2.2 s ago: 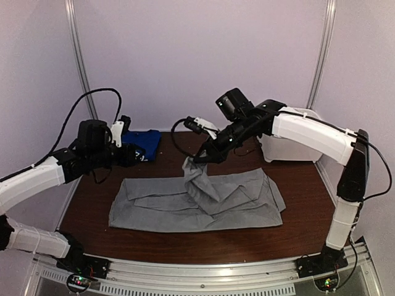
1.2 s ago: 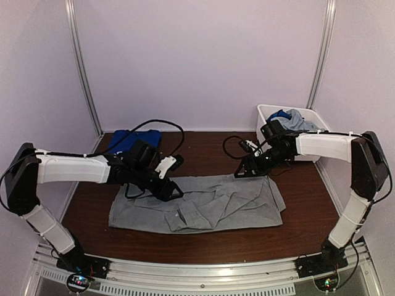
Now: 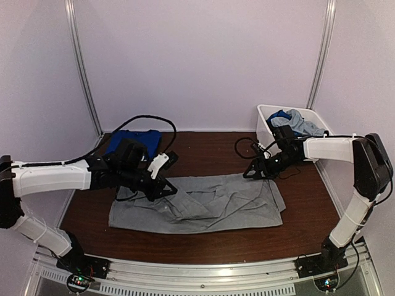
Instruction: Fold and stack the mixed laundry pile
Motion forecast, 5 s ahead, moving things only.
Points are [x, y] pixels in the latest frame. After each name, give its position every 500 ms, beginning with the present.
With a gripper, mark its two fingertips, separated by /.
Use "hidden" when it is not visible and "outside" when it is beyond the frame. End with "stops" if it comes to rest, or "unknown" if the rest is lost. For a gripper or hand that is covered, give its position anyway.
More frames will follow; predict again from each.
grey button-up shirt: [198, 203] [198, 203] [198, 203] [198, 203] [198, 203] [198, 204] [199, 204] [195, 202] [178, 197] [177, 197] [175, 201]
robot's left gripper: [175, 190]/[175, 191] [139, 185]/[139, 185] [132, 187]/[133, 187] [128, 184]/[136, 185] [140, 194]/[148, 196] [135, 194]/[144, 196] [144, 183]/[153, 186] [128, 197]/[139, 198] [132, 192]/[141, 194] [141, 202]/[149, 206] [158, 211]/[163, 215]
robot's right gripper: [244, 176]/[254, 177] [243, 177]/[253, 178] [244, 178]/[254, 179] [243, 170]/[252, 171] [239, 184]/[247, 184] [249, 184]/[256, 184] [255, 171]/[259, 172] [246, 171]/[250, 171] [216, 145]/[222, 144] [230, 185]/[236, 184] [226, 174]/[230, 173]

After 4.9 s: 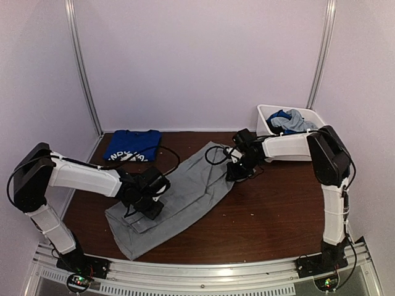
grey button-up shirt: [172, 200] [192, 205] [200, 207] [203, 198] [206, 187] [206, 187] [204, 189] [201, 194] [201, 195] [201, 195] [202, 205]
robot's left gripper: [152, 209]/[158, 213] [194, 213]/[202, 218] [177, 200]/[188, 204] [176, 195]/[186, 198] [175, 182]/[185, 184] [175, 221]/[185, 225] [176, 233]/[185, 234] [167, 237]/[176, 237] [165, 240]/[173, 239] [171, 240]/[177, 239] [170, 252]/[170, 252]
robot's right gripper: [228, 180]/[232, 179] [217, 158]/[223, 157] [218, 173]/[226, 172] [219, 183]/[225, 183] [224, 165]/[230, 165] [246, 210]/[254, 210] [243, 229]/[247, 229] [237, 249]/[237, 249] [236, 244]/[243, 245] [233, 237]/[237, 238] [233, 251]/[234, 251]

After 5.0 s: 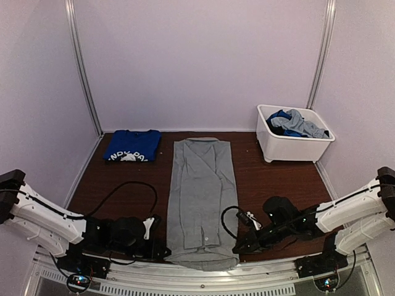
grey button-up shirt: [202, 205] [201, 199] [202, 182] [203, 175] [204, 171] stops
robot's left gripper: [170, 252]/[170, 252] [166, 235]/[167, 235] [171, 201]/[172, 201] [176, 170]/[176, 170] [178, 169]/[179, 169] [169, 161]/[178, 158] [166, 170]/[175, 169] [185, 168]/[194, 167] [169, 155]/[186, 156] [172, 155]/[190, 158] [191, 193]/[205, 195]
robot's right gripper: [233, 251]/[234, 251] [232, 232]/[232, 232] [234, 198]/[234, 198] [229, 167]/[229, 168] [228, 168]/[229, 168] [231, 154]/[238, 157] [229, 166]/[233, 168] [217, 169]/[221, 171] [224, 160]/[232, 163] [222, 149]/[234, 150] [203, 189]/[216, 192]

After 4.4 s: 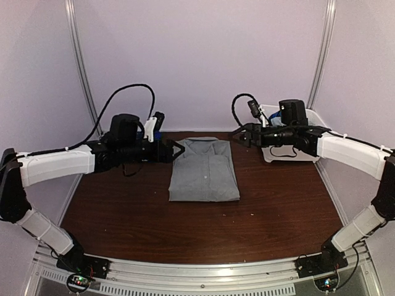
grey button-up shirt: [204, 171] [204, 171] [204, 171] [204, 176] [204, 190] [204, 203] stops
robot's left gripper: [167, 147]/[184, 150] [190, 191]/[204, 193] [185, 196]/[198, 196] [194, 178]/[206, 178] [184, 187]/[196, 187] [173, 214]/[186, 220] [168, 211]/[178, 230] [183, 229]/[183, 244] [188, 228]/[188, 243] [195, 228]/[194, 239] [194, 235]/[194, 236]
robot's right gripper: [227, 138]/[239, 139] [204, 187]/[216, 190] [213, 193]/[224, 196] [207, 171]/[216, 175] [213, 184]/[221, 187] [224, 216]/[230, 216] [205, 184]/[208, 184] [207, 192]/[208, 191] [207, 186]/[208, 186] [206, 190]/[206, 190] [204, 194]/[204, 194]

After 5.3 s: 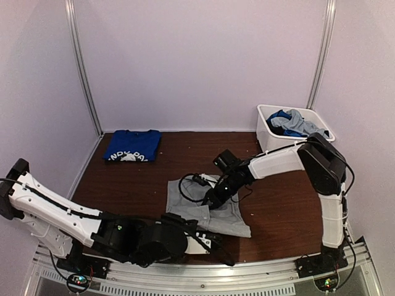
grey button-up shirt: [206, 207] [208, 220] [207, 226] [205, 225] [206, 223] [207, 223] [207, 221] [207, 220] [207, 220] [206, 216] [204, 209]
robot's left gripper: [196, 221]/[196, 222] [192, 210]/[192, 211] [193, 213]/[192, 214] [196, 203]/[196, 203] [204, 196]/[204, 197] [207, 199]/[207, 200] [207, 190]/[207, 198] [168, 158]/[179, 168] [178, 191]/[186, 194] [178, 192]/[178, 192] [175, 192]/[175, 192]
robot's right gripper: [202, 210]/[202, 210] [202, 237]/[202, 237] [208, 193]/[211, 191] [211, 199]/[214, 198] [210, 199]/[213, 199] [209, 199]/[212, 198] [219, 174]/[227, 173] [244, 177]/[253, 178] [245, 206]/[254, 207] [244, 197]/[244, 197] [240, 193]/[240, 193]

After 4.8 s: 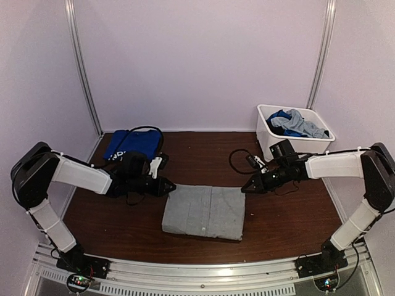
grey button-up shirt: [204, 212] [203, 205] [202, 202] [202, 202] [202, 203] [203, 202] stops
robot's left gripper: [174, 187]/[175, 187] [171, 186]/[174, 187] [139, 132]/[160, 137] [183, 188]/[197, 193] [192, 209]/[204, 207] [178, 210]/[190, 208] [191, 178]/[206, 179] [173, 185]/[188, 183] [179, 157]/[199, 173] [220, 202]/[224, 222] [231, 217]/[231, 226]
robot's right gripper: [242, 191]/[242, 191] [236, 183]/[239, 183] [253, 124]/[271, 122] [226, 172]/[237, 177] [206, 202]/[217, 209] [220, 204]/[230, 212] [204, 171]/[214, 178] [214, 175]/[224, 182] [233, 152]/[243, 157] [247, 194]/[258, 202] [247, 197]/[257, 206]

